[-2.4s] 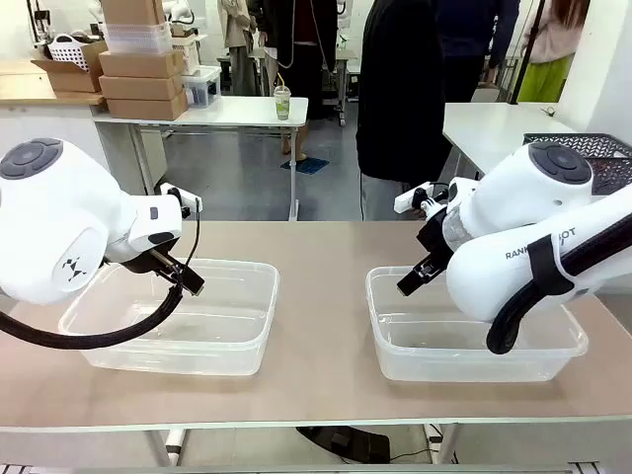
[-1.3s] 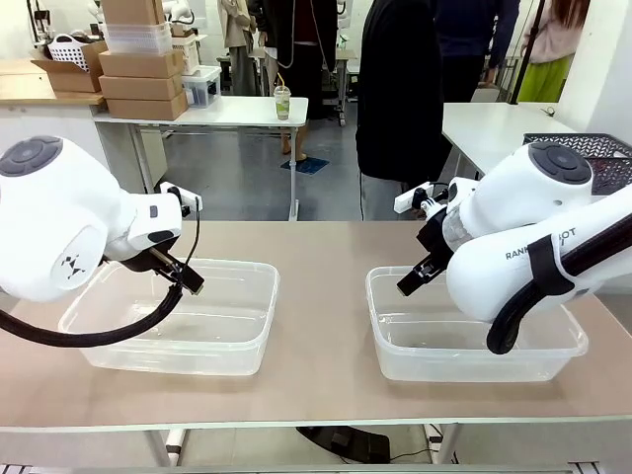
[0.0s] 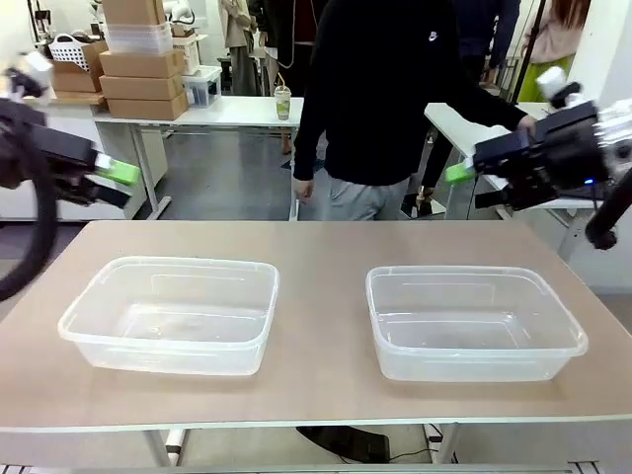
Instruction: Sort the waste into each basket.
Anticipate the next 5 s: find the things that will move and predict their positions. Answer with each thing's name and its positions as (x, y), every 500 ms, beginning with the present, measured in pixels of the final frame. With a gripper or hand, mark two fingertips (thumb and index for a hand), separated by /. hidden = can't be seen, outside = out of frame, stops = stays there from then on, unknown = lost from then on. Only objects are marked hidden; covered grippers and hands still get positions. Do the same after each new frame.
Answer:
dark gray perforated basket: (584, 165) (520, 205) (507, 230) stops
crushed red can: hidden (495, 211) (484, 226) (483, 229) hidden hidden (484, 232) hidden hidden (499, 215) (507, 215)
crushed red can: hidden (537, 241) (523, 260) (519, 265) (519, 265) (519, 265) (519, 265) (519, 265) (508, 254) (493, 241) (487, 240)
clear plastic bottle: hidden (507, 201) (512, 220) (513, 225) stops
clear plastic bottle: hidden (484, 196) (484, 213) (484, 217) hidden hidden hidden hidden hidden hidden hidden
hand on the left: (309, 196)/(303, 203) (299, 213)/(293, 221) (312, 211)/(305, 217) (336, 215)/(328, 221) (405, 227)/(398, 235) (485, 240)/(480, 251) (491, 221)/(482, 236) (516, 235)/(506, 245) (508, 230)/(498, 241) (490, 217)/(480, 232) (496, 210)/(492, 231)
hand on the right: (528, 135)/(537, 139) (508, 168)/(523, 168) (517, 190)/(531, 197) outside outside (496, 217)/(512, 213) (500, 210)/(513, 218) (501, 209)/(513, 218) (500, 207)/(522, 216) (500, 204)/(534, 215) (500, 203)/(534, 214)
robot's left gripper: (141, 183)/(133, 200) (86, 157)/(96, 202) (91, 158)/(102, 201) (86, 223)/(71, 245) (59, 257)/(32, 264) (92, 280)/(58, 281) (112, 289)/(71, 285) (114, 310)/(83, 305) (101, 305)/(99, 305) (98, 303)/(93, 302) (95, 300)/(91, 300)
robot's right gripper: (470, 205)/(444, 180) (526, 198)/(521, 146) (507, 203)/(496, 154) (399, 230)/(366, 193) (321, 256)/(274, 235) (286, 293)/(235, 280) (300, 303)/(251, 297) (272, 315)/(246, 313) (277, 320)/(258, 319) (276, 317)/(273, 317) (280, 309)/(277, 309)

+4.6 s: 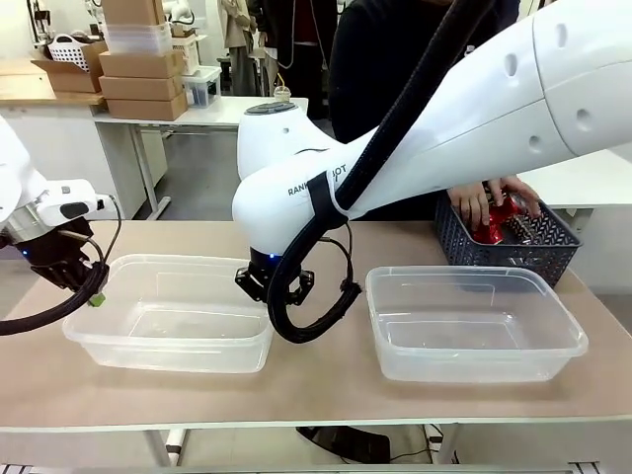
clear plastic bin: (173, 312) (176, 303) (205, 249) (199, 263) (257, 266) (314, 270) (359, 273) stops
crushed red can: (499, 215) (510, 215) (508, 220) (501, 217) (506, 213) (512, 208) (483, 192) (343, 161) (307, 243) (291, 273) (290, 271)
crushed red can: (490, 238) (487, 240) (487, 243) (487, 243) (497, 245) (507, 247) (515, 250) (515, 245) (502, 188) hidden (357, 220)
hand on the left: (487, 214)/(476, 230) (499, 209)/(496, 231) (512, 230)/(497, 243) (489, 219)/(474, 235) outside outside outside (358, 145)/(356, 163) (411, 158)/(411, 176) (403, 155)/(401, 177) (368, 154)/(362, 182)
hand on the right: (500, 203)/(536, 214) (501, 202)/(533, 214) (493, 196)/(508, 209) (487, 203)/(517, 227) (494, 197)/(520, 214) (502, 191)/(523, 202) (507, 188)/(526, 196) (506, 193)/(527, 207) (504, 172)/(515, 184) outside (511, 234)/(536, 242)
robot's left gripper: (98, 303)/(94, 302) (93, 297)/(89, 296) (103, 237)/(98, 237) (102, 254)/(96, 254) (218, 266)/(212, 268) (250, 271)/(245, 273) stops
robot's right gripper: (275, 317)/(272, 317) (284, 302)/(281, 302) (327, 248)/(324, 248) (324, 255)/(320, 255) (433, 250)/(430, 251) (461, 258)/(457, 258) stops

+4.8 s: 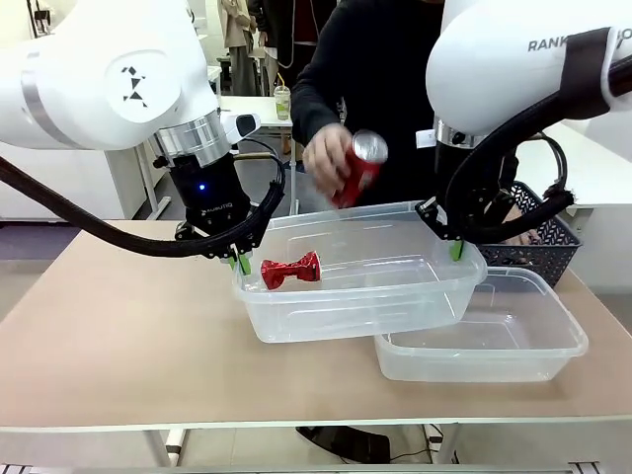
clear plastic bin: (359, 273) (359, 273) (359, 273) (359, 273) (359, 273) (352, 261) (333, 233) (322, 217) (322, 218) (322, 216) (321, 206)
crushed red can: (290, 271) (290, 271) (290, 271) (290, 271) (290, 271) (286, 259) (275, 231) (269, 214) (269, 215) (269, 214) (274, 205)
crushed red can: (357, 170) (357, 295) (334, 297) (324, 298) (323, 298) (317, 285) (301, 253) (291, 234) (292, 235) (293, 233) (294, 223)
crushed dark blue can: (513, 263) (509, 252) (412, 175) (367, 178) (357, 235) (345, 259) (328, 234) (318, 218) (318, 219) (319, 217) (322, 208)
hand on the left: (351, 146)/(347, 175) (393, 165)/(385, 193) (382, 147)/(389, 175) (365, 154)/(373, 179) (345, 177)/(342, 197) (319, 186)/(311, 207) (283, 176)/(280, 204) (262, 170)/(261, 202) (262, 170)/(262, 202) (261, 171)/(265, 201) (259, 171)/(278, 195)
hand on the right: (510, 232)/(530, 243) (513, 237)/(544, 241) outside outside outside (480, 162)/(477, 177) (425, 172)/(409, 199) (392, 177)/(367, 211) (391, 176)/(366, 209) (391, 174)/(366, 207) (391, 164)/(370, 199)
robot's left gripper: (247, 271)/(242, 272) (247, 271)/(242, 272) (247, 271)/(242, 272) (247, 271)/(242, 272) (247, 271)/(242, 272) (247, 271)/(242, 272) (238, 232)/(233, 233) (234, 206)/(229, 207) (235, 209)/(230, 210) (249, 201)/(212, 210) (251, 171)/(203, 183)
robot's right gripper: (459, 256)/(455, 257) (459, 256)/(455, 257) (459, 256)/(455, 257) (459, 256)/(455, 257) (459, 257)/(455, 257) (459, 257)/(455, 257) (429, 228)/(426, 229) (400, 214)/(398, 214) (403, 210)/(400, 210) (418, 204)/(384, 208) (417, 178)/(371, 177)

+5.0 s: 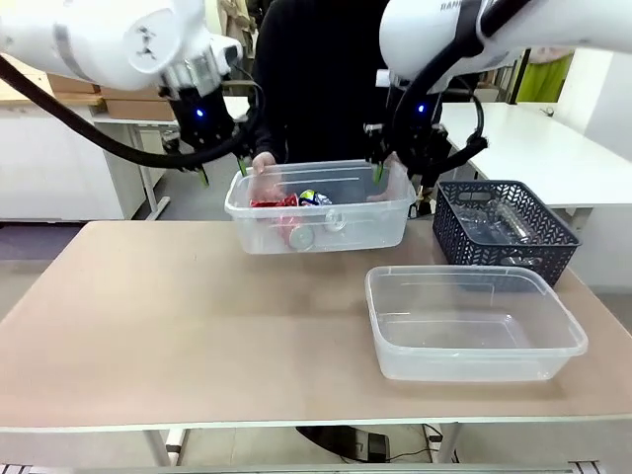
clear plastic bin: (321, 206) (327, 196) (333, 187) (334, 194) (331, 199) (300, 192) (220, 181) (182, 196) (158, 218) (133, 240) (133, 240)
crushed red can: (274, 205) (282, 195) (291, 184) (289, 191) (289, 194) hidden hidden hidden hidden (151, 228) (151, 228)
crushed red can: (294, 223) (300, 212) (305, 201) (306, 209) (305, 213) hidden hidden hidden hidden (173, 223) (173, 223)
crushed dark blue can: (322, 208) (327, 199) (333, 191) (333, 198) (329, 201) hidden hidden hidden hidden (156, 246) (156, 246)
hand on the left: (259, 171)/(278, 195) (268, 160)/(286, 184) (278, 149)/(294, 174) (276, 155)/(295, 181) outside outside outside outside outside outside (469, 197)/(461, 207)
hand on the right: (391, 164)/(370, 199) (396, 157)/(383, 191) (401, 151)/(396, 184) (398, 157)/(386, 190) (394, 161)/(381, 195) (377, 150)/(373, 185) (395, 153)/(390, 172) (416, 152)/(416, 165) (435, 150)/(442, 161) (455, 147)/(468, 157) (487, 228)/(525, 225)
robot's left gripper: (251, 171)/(203, 183) (241, 167)/(190, 178) (242, 172)/(192, 182) (243, 171)/(192, 181) (288, 229)/(230, 241) (373, 281)/(314, 289) (368, 281)/(309, 288) (395, 329)/(346, 330) (410, 321)/(361, 325) (387, 330)/(374, 331) (381, 331)/(377, 331)
robot's right gripper: (417, 178)/(371, 177) (431, 169)/(383, 165) (433, 173)/(385, 170) (433, 171)/(385, 168) (511, 217)/(456, 214) outside/(563, 269) (622, 281)/(554, 275) (603, 312)/(544, 304) (579, 340)/(527, 332) (557, 339)/(542, 337) (551, 337)/(546, 336)

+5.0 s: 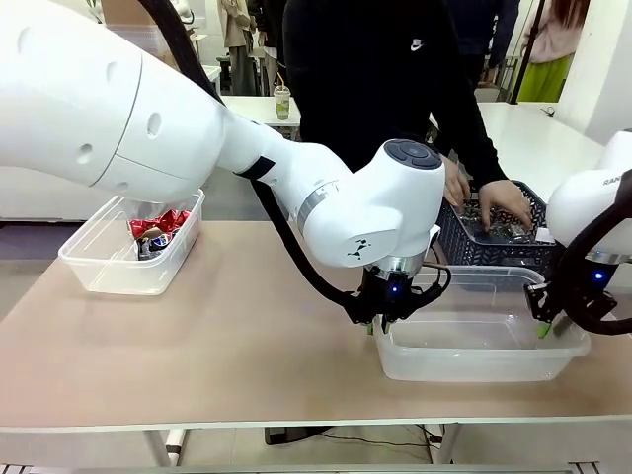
clear plastic bin: (478, 323) (476, 322) (469, 299) (461, 276) (423, 249) (325, 247) (312, 258) (319, 259) stops
clear plastic bottle: (515, 225) (509, 211) (505, 208) (502, 205) (501, 208) (509, 222) (500, 221) (490, 220) (484, 216) (461, 196) (387, 156)
clear plastic bottle: (482, 223) (489, 228) hidden hidden hidden (498, 235) (498, 235) (496, 233) (496, 230) (497, 227) (491, 224)
plastic bottle with blue cap and pink label: (512, 258) (512, 258) hidden hidden hidden (512, 258) (512, 258) (508, 257) (504, 255) (500, 253) (496, 252)
hand on the left: (469, 197)/(461, 207) (511, 235)/(501, 244) (503, 216)/(494, 232) (495, 198)/(487, 220) (489, 183)/(482, 210) (511, 225)/(504, 241) (489, 217)/(484, 230) outside outside outside (377, 145)/(367, 167)
hand on the right: (487, 228)/(525, 225) (479, 200)/(515, 202) (482, 194)/(515, 202) (485, 188)/(514, 202) (493, 192)/(515, 212) (499, 206)/(522, 225) (489, 212)/(519, 218) (486, 206)/(512, 214) (488, 205)/(512, 216) (488, 225)/(519, 223) outside
robot's left gripper: (381, 331)/(377, 331) (378, 331)/(375, 331) (370, 283)/(366, 283) (364, 277)/(360, 277) (299, 245)/(295, 245) (199, 265)/(195, 266) (210, 276)/(206, 276) (224, 256)/(220, 257) stops
robot's right gripper: (551, 337)/(546, 336) (552, 336)/(549, 336) (593, 313)/(589, 313) (597, 303)/(593, 303) (513, 258)/(509, 258) (401, 246)/(398, 245) (406, 268)/(403, 268) (421, 274)/(418, 273) stops

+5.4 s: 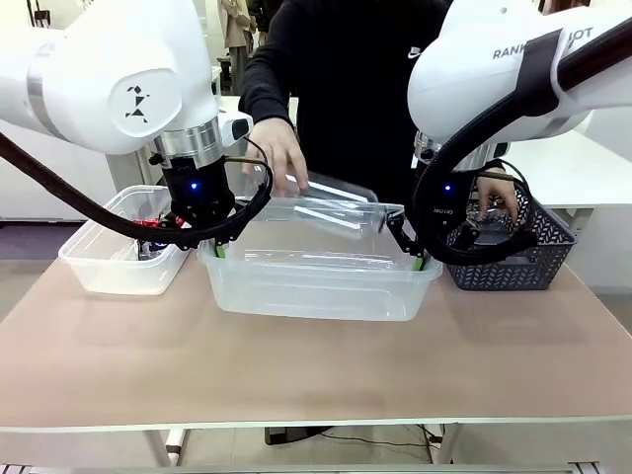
clear plastic bin: (320, 260) (320, 260) (320, 260) (320, 260) (320, 260) (320, 260) (320, 260) (320, 260) (317, 236) (315, 218) (318, 217)
clear plastic bottle: (325, 204) (328, 246) (328, 246) (328, 246) (328, 246) (328, 246) (328, 246) (328, 246) (328, 224) (329, 208) (330, 207)
clear plastic bottle: (489, 223) (433, 134) (320, 221) (321, 274) (325, 278) (326, 279) (326, 279) (326, 279) (321, 253) (319, 232) (322, 231)
plastic bottle with blue cap and pink label: (496, 252) (496, 252) (484, 250) hidden (306, 177) (302, 233) (301, 247) (301, 247) (292, 227) (287, 212) (289, 213)
hand on the left: (304, 186)/(281, 194) (412, 120)/(410, 139) (322, 197)/(308, 206) (357, 156)/(353, 181) (340, 151)/(329, 174) (301, 167)/(340, 164) (295, 154)/(296, 164) (302, 145)/(296, 175) (274, 161)/(278, 191) (254, 172)/(263, 201) (259, 172)/(267, 202)
hand on the right: (483, 214)/(515, 220) outside (468, 228)/(481, 238) outside (395, 149)/(417, 148) outside (478, 164)/(484, 171) outside outside outside outside
robot's left gripper: (221, 260)/(218, 260) (221, 260)/(218, 261) (221, 260)/(218, 261) (221, 260)/(218, 261) (221, 260)/(218, 261) (221, 260)/(218, 261) (221, 260)/(218, 261) (221, 260)/(218, 261) (225, 250)/(222, 250) (241, 220)/(238, 220) (240, 220)/(237, 220)
robot's right gripper: (420, 276)/(416, 276) (419, 276)/(416, 276) (419, 276)/(416, 276) (419, 276)/(416, 276) (419, 276)/(416, 276) (419, 276)/(416, 276) (419, 276)/(416, 276) (419, 276)/(416, 276) (410, 265)/(407, 264) (394, 228)/(391, 228) (395, 228)/(393, 228)

